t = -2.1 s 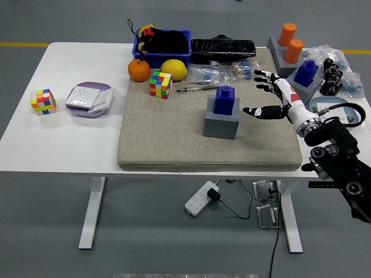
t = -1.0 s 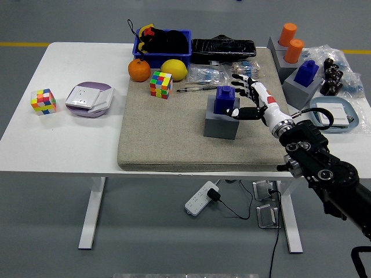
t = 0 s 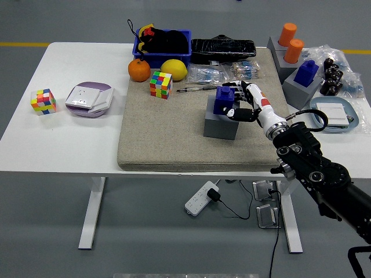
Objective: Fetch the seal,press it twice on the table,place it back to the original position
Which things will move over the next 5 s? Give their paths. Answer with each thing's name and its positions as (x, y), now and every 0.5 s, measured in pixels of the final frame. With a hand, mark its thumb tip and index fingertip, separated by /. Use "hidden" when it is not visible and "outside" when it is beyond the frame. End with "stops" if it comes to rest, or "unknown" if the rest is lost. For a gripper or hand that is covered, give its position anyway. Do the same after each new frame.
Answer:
blue block seal: (224, 101) (224, 97) (230, 82) (269, 82) (286, 107) (282, 122) (280, 121) (280, 111) (259, 82) (232, 87) (225, 94)
black and white robot hand: (224, 109)/(223, 85) (224, 104)/(224, 78) (230, 91)/(229, 64) (268, 91)/(271, 63) (285, 114)/(289, 89) (281, 128)/(285, 104) (279, 128)/(284, 104) (279, 119)/(283, 94) (259, 92)/(261, 63) (232, 96)/(232, 68) (225, 102)/(224, 75)

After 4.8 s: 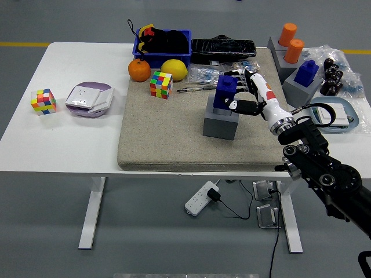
blue block seal: (225, 93) (224, 96) (224, 98) (224, 98) (224, 99) (224, 100) (223, 101) stops
black and white robot hand: (225, 101)/(224, 74) (224, 103)/(223, 77) (225, 105)/(224, 79) (225, 105)/(225, 79) (225, 106)/(224, 80) (224, 107)/(224, 82) (223, 109)/(222, 84) (221, 111)/(222, 82) (219, 112)/(223, 80) (217, 112)/(225, 75) (222, 100)/(237, 69)

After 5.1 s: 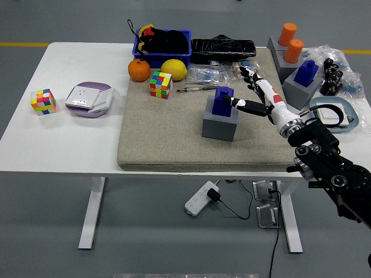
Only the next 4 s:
black and white robot hand: (223, 97)/(240, 68) (259, 94)/(278, 70) (297, 92)/(318, 70) (310, 91)/(331, 70) (306, 94)/(327, 74) (304, 98)/(324, 79) (308, 97)/(327, 78) (309, 97)/(327, 79) (311, 96)/(330, 79)

